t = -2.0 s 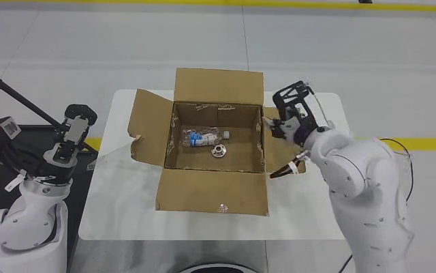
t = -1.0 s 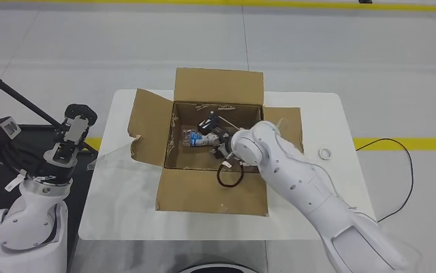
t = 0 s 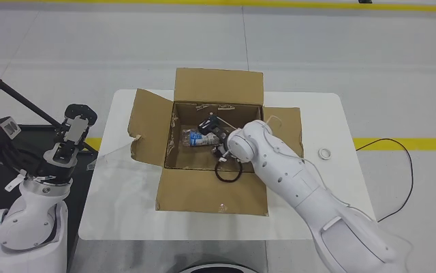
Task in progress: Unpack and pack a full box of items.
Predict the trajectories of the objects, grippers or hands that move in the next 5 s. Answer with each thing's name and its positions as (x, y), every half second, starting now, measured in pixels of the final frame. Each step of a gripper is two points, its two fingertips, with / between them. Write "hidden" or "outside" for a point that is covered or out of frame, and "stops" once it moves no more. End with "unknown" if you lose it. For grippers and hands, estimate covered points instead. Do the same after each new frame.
round metal flange: (219, 150) (219, 147) (225, 135) (239, 122) (276, 115) (313, 127) (333, 158) (332, 168) (330, 168) stops
robot's right gripper: (212, 154)/(223, 144) (216, 148)/(222, 144) (216, 144)/(221, 139) (238, 123)/(244, 116) (268, 118)/(272, 110) (312, 127)/(321, 126) (335, 161)/(343, 164) (330, 166)/(338, 168) (323, 164)/(338, 169) (316, 145)/(353, 151) (242, 145)/(278, 117)

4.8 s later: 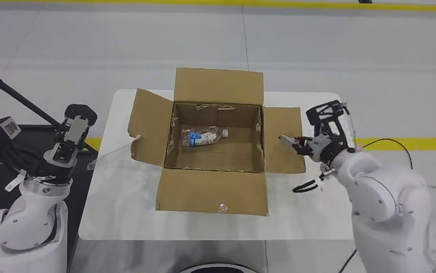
robot's left gripper: (83, 107)/(81, 120) (83, 107)/(81, 120) (83, 107)/(81, 120) (80, 107)/(78, 119) (75, 108)/(73, 119) (72, 109)/(70, 119) (70, 110)/(68, 120) (70, 111)/(67, 121) (73, 111)/(72, 121) (82, 110)/(83, 121) (81, 110)/(82, 122)
robot's right gripper: (278, 138)/(318, 124) (208, 147)/(235, 112) (203, 151)/(228, 117) (196, 158)/(213, 120) (195, 158)/(205, 122) (193, 158)/(202, 122) (195, 157)/(204, 124) (199, 149)/(203, 135) (202, 148)/(206, 135) (207, 150)/(210, 137) (204, 148)/(208, 130)

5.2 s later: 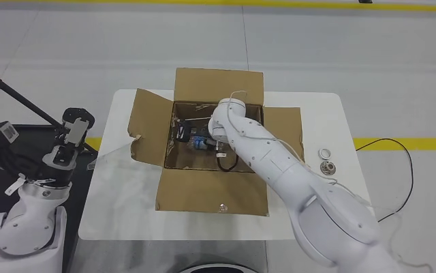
clear plastic bottle with blue label: (208, 141) (208, 144) (208, 145) (207, 141) (205, 136) (205, 130) (209, 129) (219, 129) (246, 132) (286, 137) (326, 141)
robot's left gripper: (81, 110)/(82, 122) (80, 109)/(82, 120) (76, 109)/(76, 118) (75, 109)/(75, 119) (78, 109)/(79, 119) (86, 107)/(87, 117) (86, 106)/(88, 116) (88, 105)/(89, 116) (86, 107)/(85, 116) (94, 103)/(94, 112) (103, 99)/(104, 108)
robot's right gripper: (205, 151)/(209, 128) (206, 157)/(212, 128) (205, 159)/(212, 126) (204, 158)/(210, 135) (202, 149)/(206, 136) (200, 145)/(203, 132) (199, 142)/(204, 127) (215, 142)/(224, 127) (216, 134)/(226, 120) (279, 109)/(293, 104) (312, 139)/(323, 141)

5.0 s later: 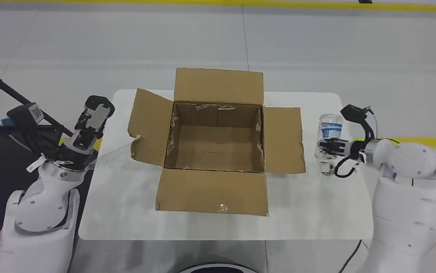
clear plastic bottle with blue label: (329, 141) (320, 147) (312, 152) (305, 156) (302, 158) stops
robot's right gripper: (312, 141)/(322, 143) (301, 157)/(310, 158) (295, 159)/(303, 160) (291, 160)/(302, 161) (289, 159)/(308, 162) (288, 160)/(306, 162) (292, 161)/(296, 161) (299, 159)/(303, 160) (300, 160)/(311, 162) (311, 146)/(340, 150) (310, 146)/(340, 151)

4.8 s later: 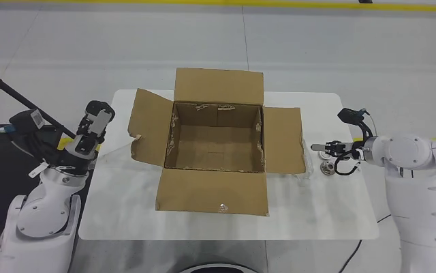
robot's left gripper: (103, 104)/(106, 113) (100, 104)/(102, 114) (102, 103)/(103, 112) (102, 106)/(103, 115) (99, 107)/(100, 116) (96, 107)/(97, 116) (96, 106)/(97, 116) (95, 107)/(95, 116) (99, 108)/(100, 118) (97, 109)/(99, 119) (95, 109)/(97, 119)
robot's right gripper: (310, 146)/(340, 151) (311, 147)/(340, 151) (326, 164)/(357, 158) (322, 164)/(351, 157) (306, 154)/(319, 142) (285, 159)/(296, 146) (276, 165)/(289, 148) (287, 161)/(304, 145) (309, 180)/(336, 163) (295, 170)/(322, 157) (288, 169)/(316, 157)

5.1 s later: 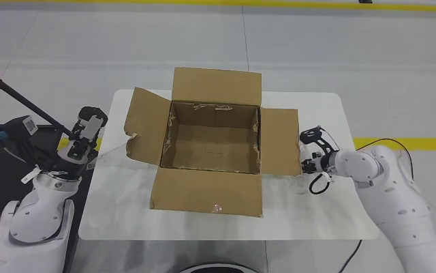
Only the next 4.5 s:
clear plastic bottle with blue label: (300, 160) (313, 145) (327, 129) (297, 117) (235, 122) (219, 137) (215, 146) stops
robot's left gripper: (95, 109)/(97, 119) (95, 109)/(97, 118) (92, 108)/(93, 117) (82, 108)/(79, 116) (66, 110)/(64, 115) (72, 108)/(71, 114) (72, 109)/(72, 115) (74, 109)/(75, 116) (76, 110)/(77, 118) (77, 110)/(78, 118)
robot's right gripper: (288, 169)/(315, 158) (294, 164)/(306, 160) (315, 139)/(326, 136) (286, 114)/(298, 105) (224, 126)/(232, 115) (212, 148)/(220, 139) (209, 156)/(217, 144) (205, 160)/(219, 136) (207, 159)/(224, 123) (268, 141)/(304, 110)

